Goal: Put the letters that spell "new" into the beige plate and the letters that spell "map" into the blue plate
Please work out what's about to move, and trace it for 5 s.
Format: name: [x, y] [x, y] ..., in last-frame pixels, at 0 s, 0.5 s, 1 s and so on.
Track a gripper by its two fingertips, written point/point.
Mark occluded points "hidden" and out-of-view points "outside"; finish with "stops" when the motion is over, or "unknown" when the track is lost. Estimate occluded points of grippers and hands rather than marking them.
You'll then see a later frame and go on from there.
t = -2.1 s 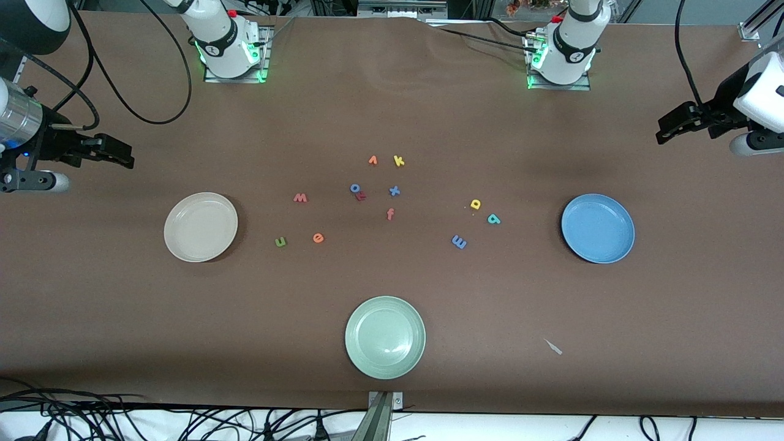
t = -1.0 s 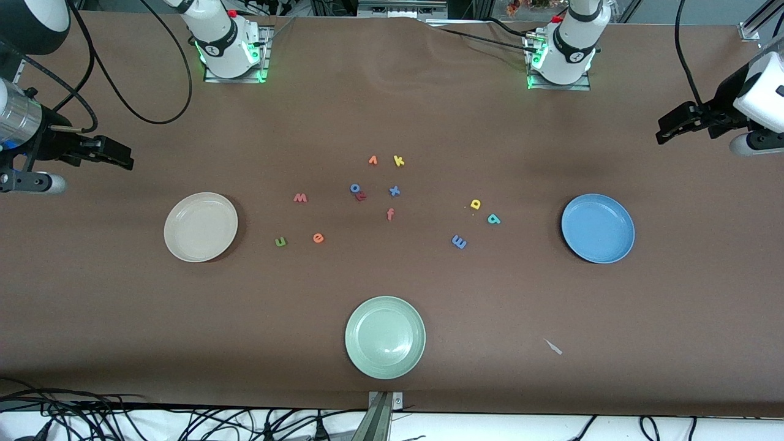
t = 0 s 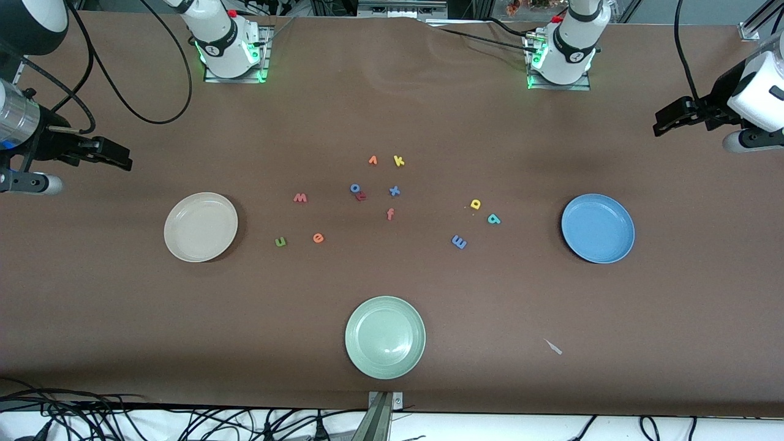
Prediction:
robot's left gripper: [657, 131]/[704, 126] [657, 130]/[705, 125] [657, 130]/[704, 125] [646, 127]/[695, 124] [639, 148]/[687, 147] [625, 156]/[672, 155] [596, 167]/[642, 169] [594, 171]/[638, 172] [644, 148]/[691, 147] [653, 143]/[699, 143] [652, 143]/[698, 143]

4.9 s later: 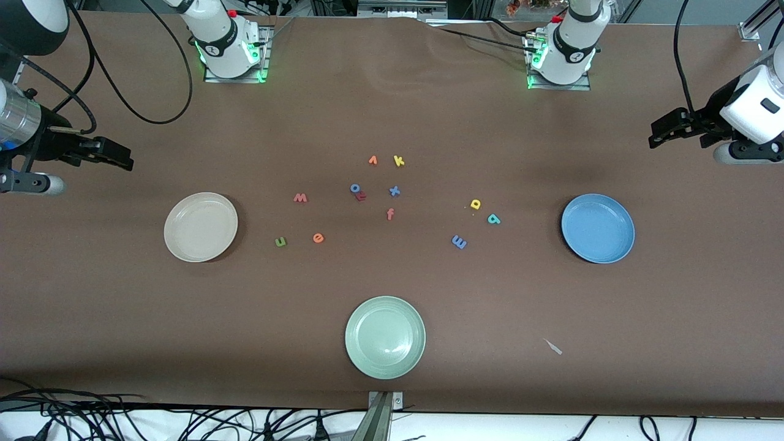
robot's left gripper: [652, 143]/[699, 143] [651, 142]/[698, 142] [657, 141]/[703, 140] [656, 139]/[702, 138] [656, 139]/[702, 138] [655, 139]/[702, 138] [655, 139]/[701, 138] [652, 141]/[698, 140] [629, 148]/[673, 149] [585, 186]/[625, 190] [539, 214]/[574, 220]
robot's right gripper: [83, 162]/[130, 166] [83, 162]/[130, 166] [83, 162]/[130, 166] [83, 162]/[130, 166] [83, 162]/[130, 166] [83, 162]/[130, 166] [83, 162]/[130, 166] [101, 166]/[148, 168] [176, 208]/[217, 204] [237, 243]/[273, 237] [257, 254]/[290, 246]

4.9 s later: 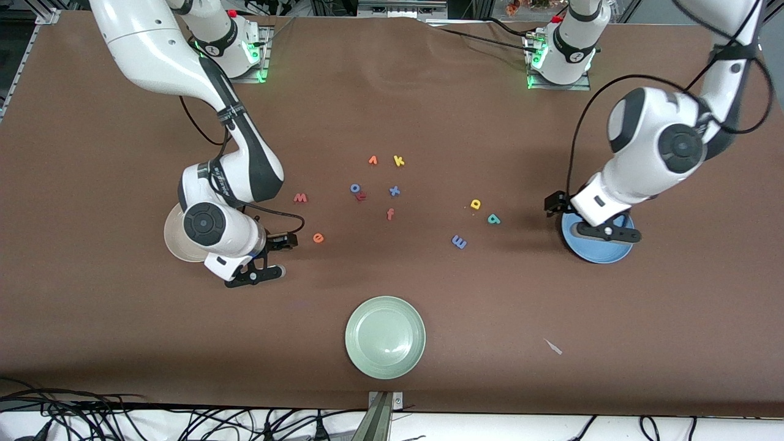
green letter n: hidden hidden [281, 241] [281, 241] [278, 241] [254, 236] hidden hidden hidden hidden hidden
teal letter p: [494, 219] hidden [494, 219] hidden hidden hidden hidden [557, 218] [590, 219] hidden hidden
robot's left gripper: [551, 212]/[587, 217] [509, 221]/[541, 229] [489, 217]/[518, 225] [481, 213]/[509, 221] [482, 215]/[502, 221] [485, 216]/[500, 221] [486, 217]/[498, 221] [551, 216]/[564, 219] [587, 208]/[605, 212] [543, 208]/[569, 217] [473, 194]/[495, 201]
robot's right gripper: [255, 252]/[288, 246] [264, 250]/[295, 242] [267, 247]/[292, 240] [273, 246]/[287, 242] [275, 247]/[284, 245] [241, 238]/[251, 236] [210, 230]/[220, 229] [203, 226]/[215, 225] [214, 230]/[248, 231] [257, 231]/[289, 238] [288, 233]/[319, 241]

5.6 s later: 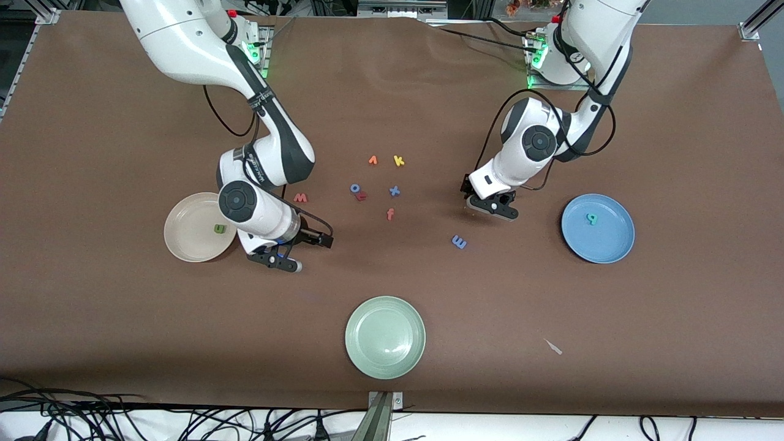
robot's left gripper: [466, 195]/[486, 202] [463, 197]/[480, 203] [467, 200]/[475, 203] [515, 215]/[524, 218] [579, 212]/[587, 215] [573, 210]/[591, 216] [532, 209]/[557, 219] [453, 216]/[478, 227] [448, 234]/[472, 245] stops
robot's right gripper: [296, 235]/[326, 244] [303, 233]/[333, 241] [305, 233]/[335, 239] [308, 231]/[338, 236] [308, 233]/[334, 236] [309, 234]/[330, 236] [309, 235]/[327, 237] [310, 235]/[325, 237] [311, 236]/[323, 237] [312, 237]/[322, 237] [290, 233]/[301, 234]

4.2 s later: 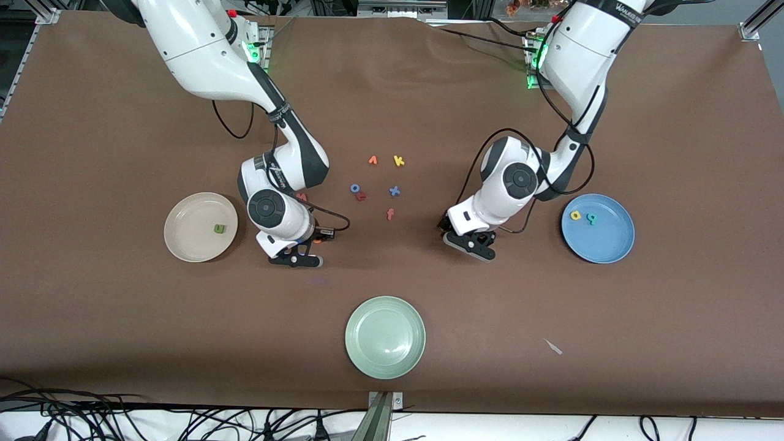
orange letter e: [318, 238] [314, 238] hidden hidden [213, 217] [214, 218] hidden hidden [214, 218] stops
robot's left gripper: [443, 232]/[467, 243] [445, 233]/[468, 245] [451, 238]/[464, 244] [469, 245]/[482, 251] [574, 232]/[588, 238] [610, 219]/[624, 225] [603, 214]/[634, 227] [613, 203]/[645, 218] [631, 171]/[670, 184] [665, 116]/[716, 123] [670, 108]/[721, 110]
robot's right gripper: [313, 237]/[323, 238] [307, 236]/[317, 237] [275, 229]/[286, 230] [226, 218]/[237, 217] [204, 216]/[216, 213] [203, 209]/[235, 209] [241, 195]/[267, 212] [255, 189]/[275, 214] [274, 195]/[282, 225] [296, 192]/[301, 220] [298, 188]/[303, 215]

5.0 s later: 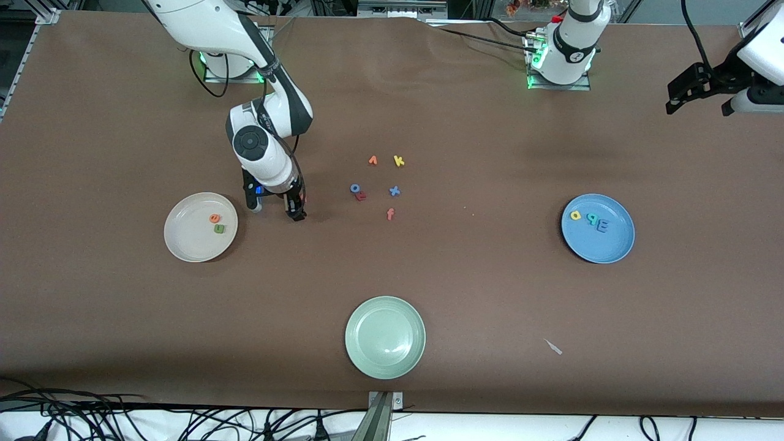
red letter w: [300, 197] [300, 197] hidden hidden hidden hidden hidden [191, 218] stops
robot's left gripper: [669, 110]/[720, 112] [670, 130]/[720, 132] [664, 136]/[714, 139] stops
robot's right gripper: [298, 188]/[303, 215] [302, 197]/[305, 210] [305, 198]/[307, 206] [272, 196]/[279, 202] [211, 205]/[220, 209] [182, 213]/[196, 216] [172, 205]/[208, 210] [179, 184]/[218, 186] [153, 171]/[197, 170] [88, 148]/[135, 154] [68, 145]/[114, 152]

